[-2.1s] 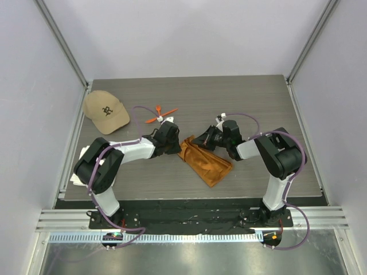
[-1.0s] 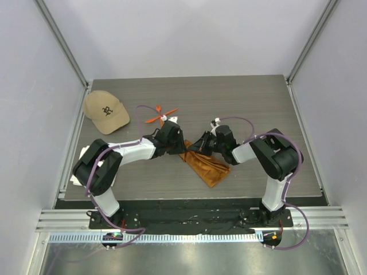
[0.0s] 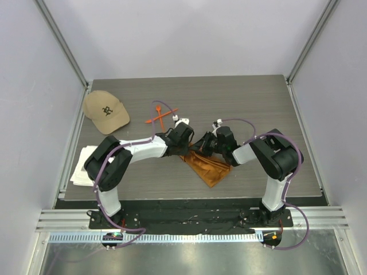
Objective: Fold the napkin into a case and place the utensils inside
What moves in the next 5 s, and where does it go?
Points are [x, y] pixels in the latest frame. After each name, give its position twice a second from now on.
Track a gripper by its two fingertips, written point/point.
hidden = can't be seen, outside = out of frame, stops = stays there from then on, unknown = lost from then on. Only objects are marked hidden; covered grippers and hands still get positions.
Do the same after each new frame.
robot's right gripper: [189, 149]/[189, 149] [190, 148]/[190, 148] [190, 148]/[191, 148] [191, 149]/[191, 149] [187, 150]/[187, 150] [186, 155]/[186, 155] [183, 156]/[185, 158] [186, 157]/[187, 160] [186, 155]/[188, 157] [186, 153]/[188, 155] [185, 148]/[187, 150]

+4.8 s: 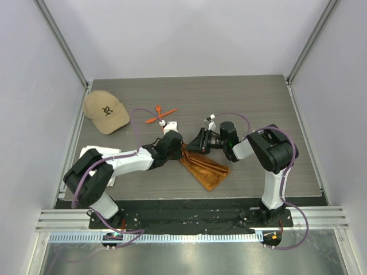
robot's left gripper: [181, 152]/[181, 152] [181, 152]/[181, 152] [180, 152]/[180, 152] [180, 152]/[180, 152] [183, 150]/[184, 150] [181, 152]/[181, 152] [180, 152]/[180, 151] [180, 152]/[180, 152] [177, 150]/[180, 149] [177, 145]/[180, 145] [173, 151]/[173, 151]
robot's right gripper: [185, 149]/[187, 150] [184, 147]/[186, 149] [185, 148]/[185, 148] [184, 151]/[184, 151] [180, 154]/[180, 154] [181, 155]/[181, 155] [187, 154]/[187, 154] [182, 152]/[182, 152] stops

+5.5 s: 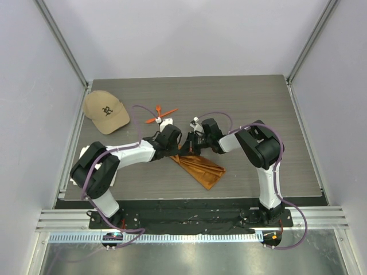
robot's left gripper: [176, 151]/[176, 150] [170, 150]/[174, 149] [171, 157]/[175, 156] [198, 172]/[199, 172] [203, 176]/[203, 176] [205, 176]/[205, 176] [202, 178]/[206, 178] [180, 181]/[189, 179] [174, 171]/[182, 168] [182, 162]/[185, 161] [181, 157]/[185, 156]
robot's right gripper: [177, 155]/[177, 155] [179, 155]/[179, 155] [187, 148]/[187, 148] [211, 154]/[213, 154] [216, 164]/[217, 165] [215, 165]/[216, 165] [217, 158]/[221, 159] [219, 160]/[225, 162] [224, 148]/[237, 156] [218, 158]/[231, 163] [212, 164]/[224, 167]

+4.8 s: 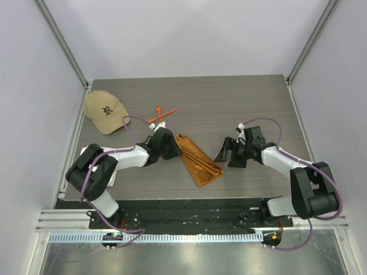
robot's left gripper: [178, 154]/[182, 152] [198, 170]/[199, 170] [199, 173]/[199, 173] stops
robot's right gripper: [215, 161]/[228, 165] [210, 167]/[221, 167] [207, 170]/[220, 168] [208, 171]/[218, 168] [210, 165]/[223, 160] [204, 170]/[215, 164] [205, 173]/[215, 167] [205, 171]/[216, 165] [204, 165]/[217, 159] [203, 172]/[214, 166] [207, 172]/[217, 166]

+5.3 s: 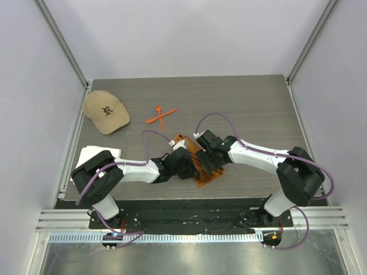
orange cloth napkin: [198, 161] [196, 161] [194, 161] [193, 162] [193, 162] [192, 162] stops
robot's left gripper: [199, 174]/[199, 173] [199, 173]/[199, 173] [199, 173]/[199, 173] [194, 171]/[194, 170] [186, 170]/[186, 170] [194, 171]/[194, 171] [195, 172]/[195, 172] [187, 170]/[188, 170] [183, 147]/[183, 146] [183, 154]/[183, 154] [181, 156]/[181, 156]
robot's right gripper: [208, 171]/[219, 165] [209, 171]/[215, 167] [210, 170]/[210, 170] [207, 170]/[207, 170] [207, 170]/[207, 170] [204, 170]/[204, 170] [197, 175]/[197, 175] [196, 177]/[196, 177] [194, 177]/[194, 177] [191, 178]/[195, 177] [192, 172]/[200, 171]

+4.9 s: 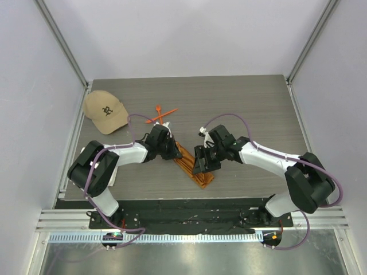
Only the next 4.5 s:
robot's left gripper: [181, 156]/[181, 156] [181, 156]/[181, 156] [183, 153]/[185, 153] [187, 163]/[188, 163] [186, 162]/[186, 162] [185, 143]/[189, 143] [169, 145]/[170, 145] [170, 148]/[173, 148] stops
robot's right gripper: [193, 173]/[202, 172] [192, 171]/[192, 171] [191, 180]/[191, 180] [193, 172]/[193, 172] [197, 181]/[197, 181] [194, 166]/[194, 166] [183, 152]/[183, 152] [180, 152]/[180, 152] [178, 153]/[178, 153] [175, 155]/[175, 155]

